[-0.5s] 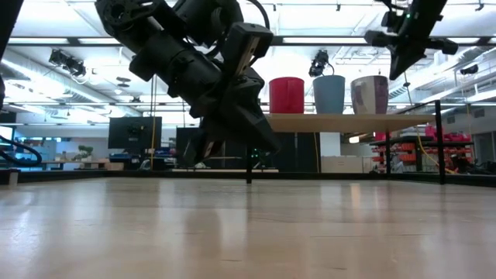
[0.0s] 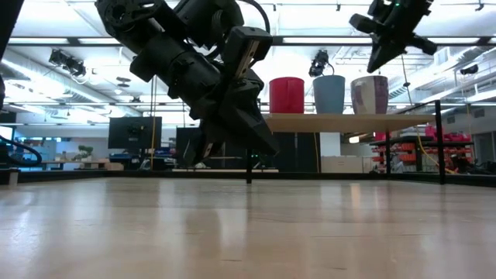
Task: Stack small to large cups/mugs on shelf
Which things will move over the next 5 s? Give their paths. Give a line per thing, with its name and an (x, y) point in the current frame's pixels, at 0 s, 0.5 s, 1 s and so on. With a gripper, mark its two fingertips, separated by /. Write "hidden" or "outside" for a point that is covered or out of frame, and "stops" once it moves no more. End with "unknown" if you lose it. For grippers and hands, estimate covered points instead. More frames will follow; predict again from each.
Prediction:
robot's left gripper: (276, 152)/(276, 151) (276, 152)/(277, 150) (275, 152)/(276, 149) (275, 151)/(276, 149) (276, 150)/(277, 149) (305, 109)/(305, 107) outside outside outside outside outside
robot's right gripper: (370, 72)/(370, 72) (353, 74)/(353, 74) (355, 88)/(355, 88) (375, 85)/(375, 85) (348, 25)/(349, 26) outside outside outside outside outside outside

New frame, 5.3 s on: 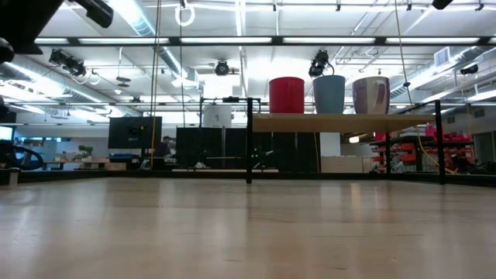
robot's left gripper: outside outside outside (119, 28)/(116, 24) (119, 35)/(117, 32) (118, 35)/(117, 32) (119, 35)/(117, 32) (119, 35)/(117, 32) (101, 21)/(99, 18) stops
robot's right gripper: outside outside outside outside (422, 23)/(421, 24) stops

